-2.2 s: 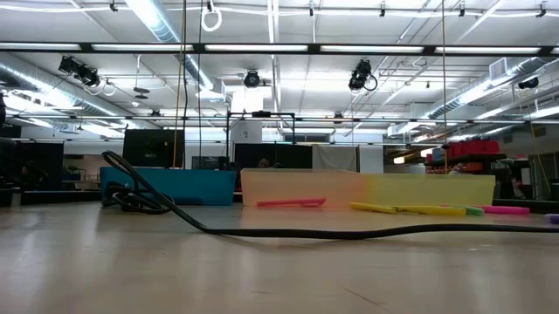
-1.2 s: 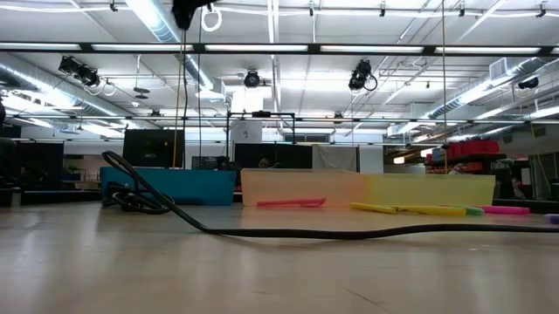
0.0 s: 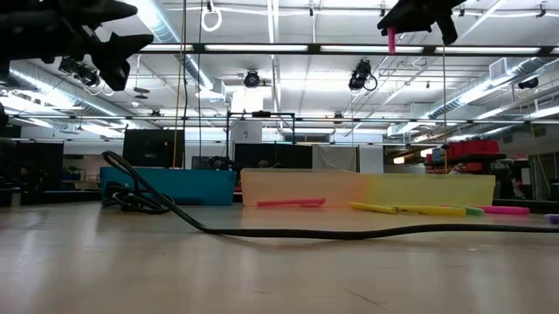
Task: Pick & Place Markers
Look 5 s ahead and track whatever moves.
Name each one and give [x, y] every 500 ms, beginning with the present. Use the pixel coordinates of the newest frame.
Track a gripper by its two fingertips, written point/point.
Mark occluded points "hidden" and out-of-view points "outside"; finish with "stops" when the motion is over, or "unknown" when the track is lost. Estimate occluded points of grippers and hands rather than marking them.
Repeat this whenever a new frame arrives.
pink marker: [391, 37] [392, 40] [404, 67] [417, 94] [416, 113] [413, 134] [418, 167] hidden hidden hidden hidden
robot's left gripper: [155, 38]/[140, 11] [150, 52]/[135, 28] [156, 72]/[147, 49] [156, 71]/[147, 49] [158, 83]/[158, 64] stops
robot's right gripper: [379, 28]/[380, 30] [380, 32]/[381, 34] [396, 53]/[398, 53] [408, 97]/[410, 97] [412, 120]/[414, 121] [403, 138]/[405, 138] [408, 181]/[410, 181] [408, 200]/[411, 200] [397, 198]/[413, 198] [399, 164]/[414, 166] [412, 133]/[425, 137]

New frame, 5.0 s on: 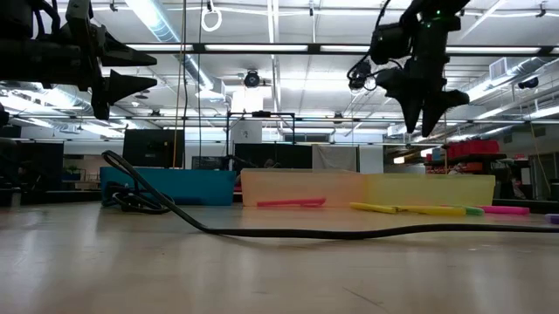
purple marker: [555, 219] [555, 219] [555, 219] [555, 219] [555, 219] [555, 219] [555, 219] hidden [555, 212] [549, 176] [542, 118]
robot's right gripper: [412, 133]/[425, 137] [442, 108]/[454, 111] [506, 115]/[524, 117] [532, 122]/[548, 125] [523, 125]/[543, 129] [546, 180]/outside [557, 206]/outside outside outside outside [548, 116]/[548, 116]

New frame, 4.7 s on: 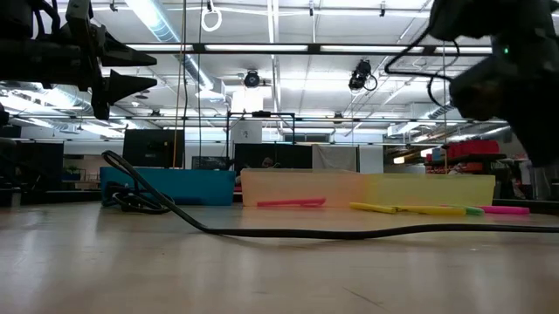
purple marker: [546, 162] [540, 89] [517, 88] [489, 106] [468, 119] [449, 131] [438, 139] hidden hidden hidden hidden
robot's right gripper: [548, 167]/[548, 167] [537, 90]/[537, 90] [506, 83]/[506, 83] [476, 110]/[476, 110] [459, 133]/[459, 133] [438, 138]/[438, 138] [435, 146]/[435, 146] [435, 171]/[435, 171] [434, 179]/[435, 179] [428, 180]/[441, 178] [411, 154]/[426, 153]

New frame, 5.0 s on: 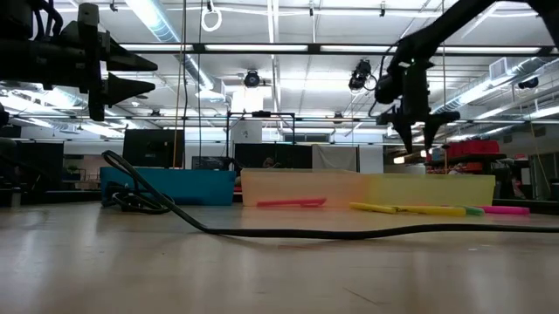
green marker: [464, 210] [464, 210] [464, 210] [464, 210] [464, 210] [464, 210] [464, 210] [464, 210] [464, 210] [459, 179] [452, 141]
robot's right gripper: [411, 154]/[426, 153] [406, 136]/[418, 136] [413, 143]/[426, 142] [430, 150]/[445, 149] [443, 153]/[459, 152] [452, 162]/[468, 161] [465, 196]/[483, 195] [466, 215]/[482, 215] [474, 215]/[475, 215] [468, 181]/[468, 181] [460, 141]/[460, 141]

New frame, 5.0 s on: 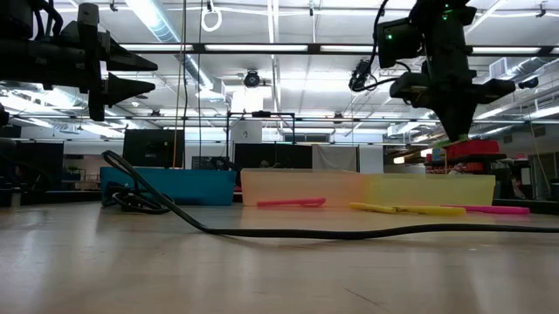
green marker: [452, 141] [443, 137] [413, 137] [398, 144] [394, 154] [396, 168] hidden hidden hidden hidden hidden
robot's right gripper: [460, 141]/[460, 141] [447, 137]/[447, 137] [414, 137]/[415, 137] [396, 142]/[396, 142] [395, 153]/[396, 153] [398, 173]/[398, 173] [399, 193]/[401, 193] [393, 190]/[405, 190] [387, 174]/[398, 175] [382, 158]/[393, 159] [382, 152]/[392, 154]

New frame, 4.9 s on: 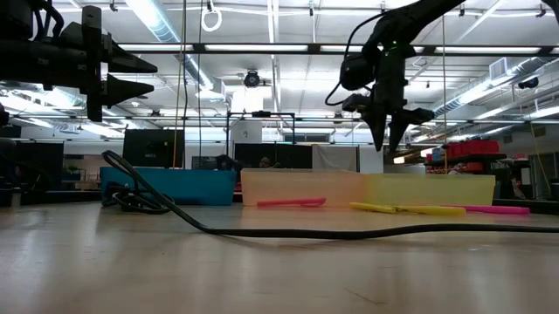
pink marker: [486, 209] [486, 209] [486, 209] [486, 209] [486, 209] [486, 209] [486, 209] [490, 195] [494, 177] [472, 151] [449, 125]
robot's right gripper: [381, 150]/[392, 152] [405, 153]/[414, 155] [441, 155]/[450, 157] [459, 175]/[468, 177] [470, 194]/[478, 194] [480, 208]/[488, 208] [485, 212]/[488, 212] [486, 209]/[487, 209] [496, 178]/[496, 178] [476, 142]/[476, 142] [452, 125]/[452, 125]

